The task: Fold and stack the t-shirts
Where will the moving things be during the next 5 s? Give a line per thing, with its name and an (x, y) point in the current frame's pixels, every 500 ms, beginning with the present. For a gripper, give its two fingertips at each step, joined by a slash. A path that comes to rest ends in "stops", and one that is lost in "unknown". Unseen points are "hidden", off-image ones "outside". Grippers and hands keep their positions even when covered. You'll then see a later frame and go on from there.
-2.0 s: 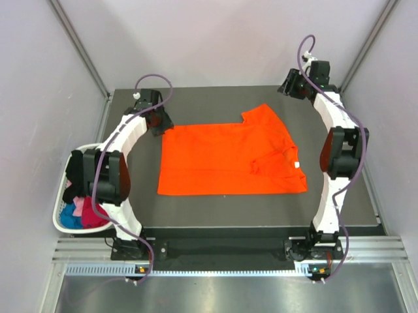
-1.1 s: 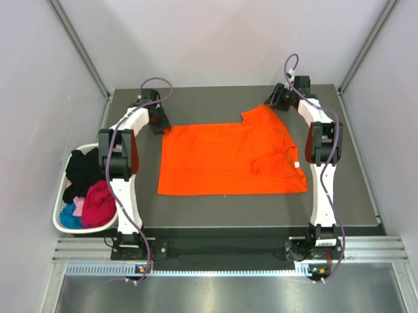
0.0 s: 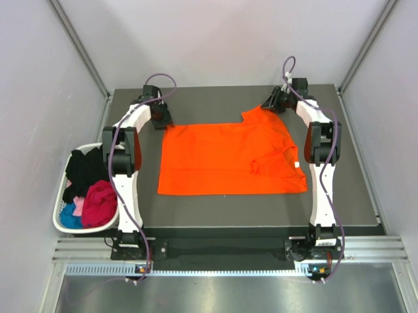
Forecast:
orange t-shirt: (233, 155) (233, 155) (234, 153) (233, 156) (232, 160) (232, 164) (232, 168) stops
robot's left gripper: (167, 129)/(173, 126) (171, 127)/(171, 127) (169, 126)/(169, 126) (167, 128)/(167, 128) (166, 136)/(166, 136) (168, 148)/(168, 148) (166, 160)/(166, 160) (165, 164)/(165, 164) (163, 154)/(163, 154) (157, 160)/(163, 158) (166, 163)/(169, 163)
robot's right gripper: (260, 108)/(264, 110) (262, 112)/(262, 112) (270, 99)/(270, 99) (273, 112)/(273, 112) (278, 120)/(278, 120) (284, 134)/(284, 134) (287, 150)/(287, 150) (284, 168)/(284, 168) (285, 166)/(285, 166) (286, 172)/(290, 174) (283, 165)/(287, 167)

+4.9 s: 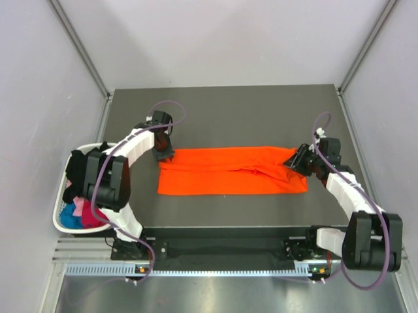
robot's left gripper: (166, 161)/(170, 160) (161, 152)/(167, 150) (160, 155)/(165, 154) (164, 152)/(164, 152) (160, 150)/(162, 150) (162, 155)/(162, 155) (163, 148)/(163, 148) (162, 149)/(162, 149) (162, 149)/(162, 149) (161, 150)/(161, 150) (158, 151)/(161, 150)
robot's right gripper: (284, 164)/(288, 166) (288, 156)/(294, 159) (291, 154)/(297, 156) (290, 151)/(290, 151) (290, 147)/(290, 147) (290, 147)/(290, 147) (290, 144)/(290, 144) (287, 144)/(291, 146) (286, 147)/(289, 148) (294, 150)/(294, 150) (294, 150)/(297, 151)

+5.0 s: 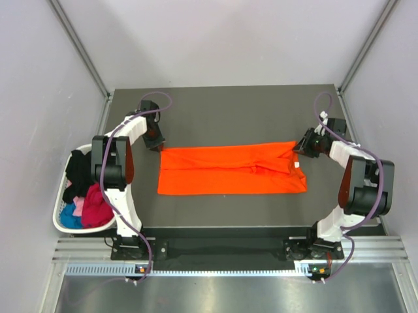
robot's left gripper: (159, 151)/(161, 150) (193, 142)/(197, 142) (233, 151)/(240, 152) (246, 162)/(253, 162) (249, 158)/(256, 159) (252, 159)/(256, 159) (249, 164)/(253, 164) (247, 164)/(252, 165) (255, 142)/(260, 142) (251, 174)/(256, 175) (244, 168)/(250, 169)
robot's right gripper: (294, 150)/(296, 151) (292, 149)/(297, 151) (283, 160)/(289, 162) (283, 162)/(289, 165) (282, 161)/(289, 163) (284, 159)/(286, 159) (283, 162)/(285, 163) (280, 171)/(283, 172) (279, 180)/(283, 181) (285, 174)/(289, 176) (287, 173)/(293, 175)

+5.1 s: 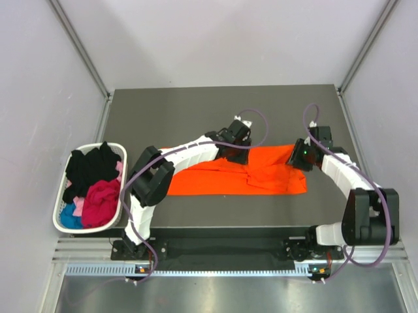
robot's left gripper: (241, 161)/(246, 163) (201, 146)/(206, 145) (200, 149)/(205, 148) (199, 147)/(203, 147) (181, 149)/(186, 148) (165, 165)/(170, 164) (162, 164)/(166, 163) (161, 160)/(165, 159) (166, 156)/(171, 155) (167, 160)/(172, 159) (165, 155)/(171, 154)
robot's right gripper: (287, 164)/(293, 166) (290, 153)/(295, 156) (292, 151)/(292, 151) (294, 152)/(296, 153) (301, 156)/(305, 159) (288, 176)/(292, 180) (285, 182)/(289, 185) (283, 178)/(287, 181) (281, 183)/(284, 185) (288, 184)/(289, 185) (287, 175)/(293, 178)

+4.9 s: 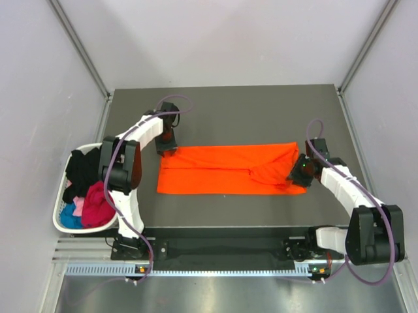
orange t-shirt: (232, 169) (232, 169) (232, 169) (232, 169) (232, 169) (232, 169) (236, 164) (244, 153) (248, 146) stops
robot's left gripper: (164, 156)/(170, 155) (174, 148)/(180, 147) (177, 148)/(182, 147) (195, 149)/(201, 149) (220, 154)/(225, 153) (204, 150)/(209, 149) (201, 151)/(206, 151) (180, 140)/(185, 139) (176, 158)/(184, 156) (172, 153)/(180, 151) (174, 146)/(182, 144)
robot's right gripper: (287, 179)/(292, 182) (290, 151)/(298, 155) (290, 150)/(298, 154) (292, 167)/(300, 171) (295, 146)/(303, 149) (291, 144)/(297, 146) (295, 146)/(295, 146) (292, 120)/(292, 120) (285, 97)/(288, 99) (294, 96)/(300, 100) (275, 134)/(280, 139)

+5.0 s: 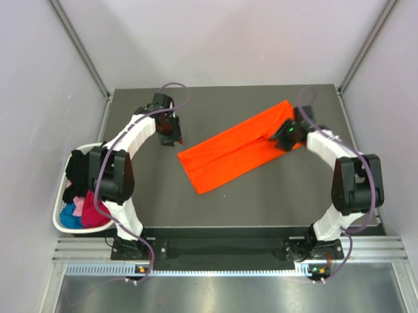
orange t-shirt: (247, 147) (247, 147) (247, 147) (248, 150) (252, 157) (255, 164) (257, 168) stops
robot's left gripper: (175, 145)/(182, 144) (170, 143)/(177, 141) (171, 147)/(178, 145) (171, 147)/(177, 145) (173, 152)/(179, 150) (195, 188)/(203, 188) (202, 198)/(210, 198) (205, 203)/(214, 204) (204, 201)/(212, 203) (208, 201)/(216, 202) (210, 202)/(216, 203)
robot's right gripper: (269, 140)/(275, 145) (222, 179)/(228, 185) (205, 187)/(209, 194) (201, 187)/(205, 194) (215, 202)/(215, 202) (248, 226)/(248, 226) (261, 218)/(269, 223) (271, 130)/(279, 134) (254, 114)/(260, 117) stops

